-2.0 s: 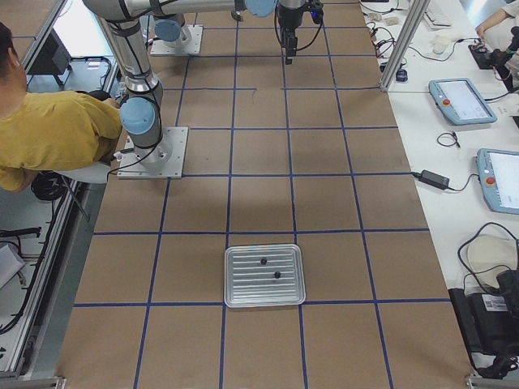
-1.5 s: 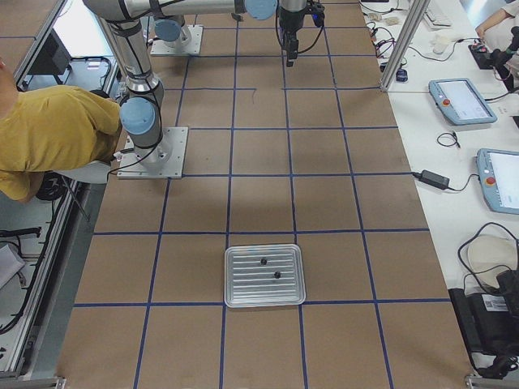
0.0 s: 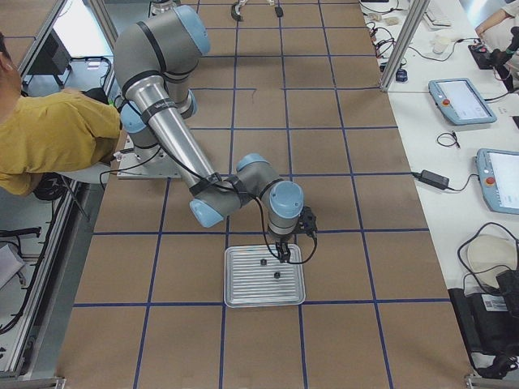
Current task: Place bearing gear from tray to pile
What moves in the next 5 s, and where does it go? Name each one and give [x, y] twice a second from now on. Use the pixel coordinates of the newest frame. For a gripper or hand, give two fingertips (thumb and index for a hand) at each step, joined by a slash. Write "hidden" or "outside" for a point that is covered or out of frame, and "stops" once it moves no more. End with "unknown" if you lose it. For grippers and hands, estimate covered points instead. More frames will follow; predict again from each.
small black bearing gear: [277, 275] [277, 275] [277, 275] [279, 274] [284, 271] [290, 267] [294, 240] [295, 154] [296, 100] hidden hidden
robot's right gripper: [275, 231]/[282, 257] [279, 250]/[287, 274] [276, 259]/[283, 281] [277, 265]/[283, 282] [277, 269]/[281, 283] [278, 273]/[280, 279] [294, 232]/[296, 238] [304, 144]/[305, 148] [287, 83]/[288, 87] [273, 76]/[273, 79] [284, 74]/[284, 87]

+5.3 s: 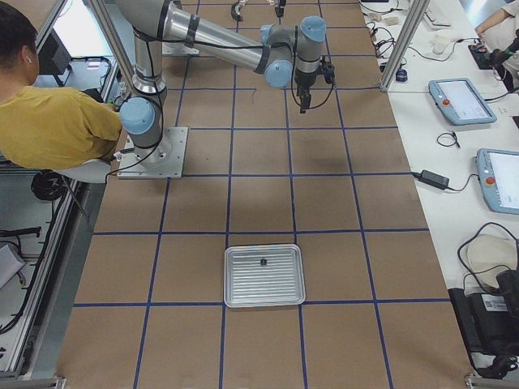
small black bearing gear: [264, 262] [264, 262] [264, 262] [264, 262] [268, 258] [276, 250] [285, 243] [285, 199] [282, 142] [279, 86] [270, 77]
hand on the left: outside outside outside outside outside outside [91, 100]/[97, 105] [90, 100]/[97, 102] [90, 98]/[96, 99] [89, 97]/[95, 96] [90, 97]/[96, 94]
hand on the right: outside outside outside outside outside outside [106, 112]/[110, 106] [103, 109]/[107, 104] [100, 106]/[104, 101] stops
robot's left gripper: [281, 1]/[281, 12] [282, 36]/[280, 47] [279, 58]/[276, 69] [276, 68]/[273, 79] [273, 73]/[269, 84] [272, 76]/[269, 84] [271, 78]/[270, 81] [280, 58]/[279, 60] [285, 16]/[285, 19] outside outside/[265, 2]
robot's right gripper: [299, 95]/[302, 111] [295, 160]/[300, 181] [275, 223]/[280, 247] [264, 245]/[269, 269] [263, 251]/[267, 270] [264, 258]/[266, 265] [272, 248]/[274, 254] [293, 186]/[295, 191] [290, 117]/[292, 121] [277, 80]/[277, 84] [270, 73]/[270, 77]

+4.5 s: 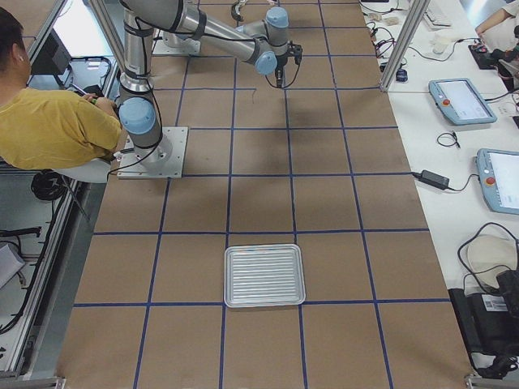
small black bearing gear: [279, 86] [270, 77] [269, 76] [269, 76] [269, 76] [269, 76] [269, 76] [269, 76] [269, 77] [268, 79] hidden
robot's left gripper: outside outside/[265, 2] [264, 6]/[265, 8] [264, 1]/[266, 8] outside/[279, 5] [291, 15]/[291, 25] [286, 43]/[286, 53] [274, 59]/[273, 70] [270, 66]/[268, 78] [269, 71]/[267, 78] [269, 73]/[269, 77]
robot's right gripper: [277, 80]/[277, 84] [270, 73]/[270, 77] [286, 63]/[286, 78] [289, 62]/[292, 78] [276, 48]/[280, 64] [281, 47]/[285, 62] stops

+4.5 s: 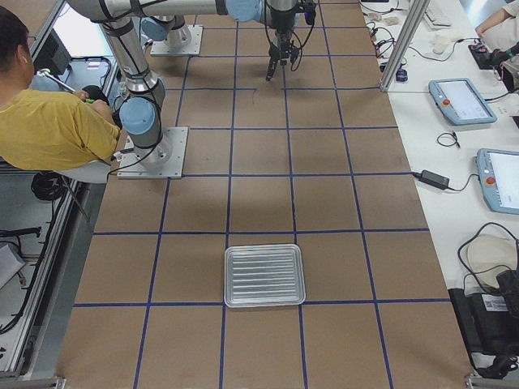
hand on the left: [83, 97]/[88, 94] outside outside outside outside outside outside outside outside outside [65, 76]/[71, 68]
hand on the right: [88, 104]/[95, 100] [93, 104]/[100, 101] [98, 104]/[104, 102] [103, 104]/[109, 101] [108, 103]/[113, 100] [108, 104]/[113, 101] [108, 105]/[113, 102] [108, 105]/[113, 102] [96, 94]/[103, 92] [84, 81]/[92, 80] [75, 72]/[84, 72]
robot's left gripper: [269, 71]/[267, 79] [269, 73]/[269, 77] [281, 54]/[281, 57] [286, 8]/[286, 11] [274, 1]/[274, 3] [267, 5]/[267, 7] [265, 5]/[266, 8] [264, 5]/[264, 8] [264, 6]/[264, 9] [265, 3]/[265, 10] outside/[276, 7]

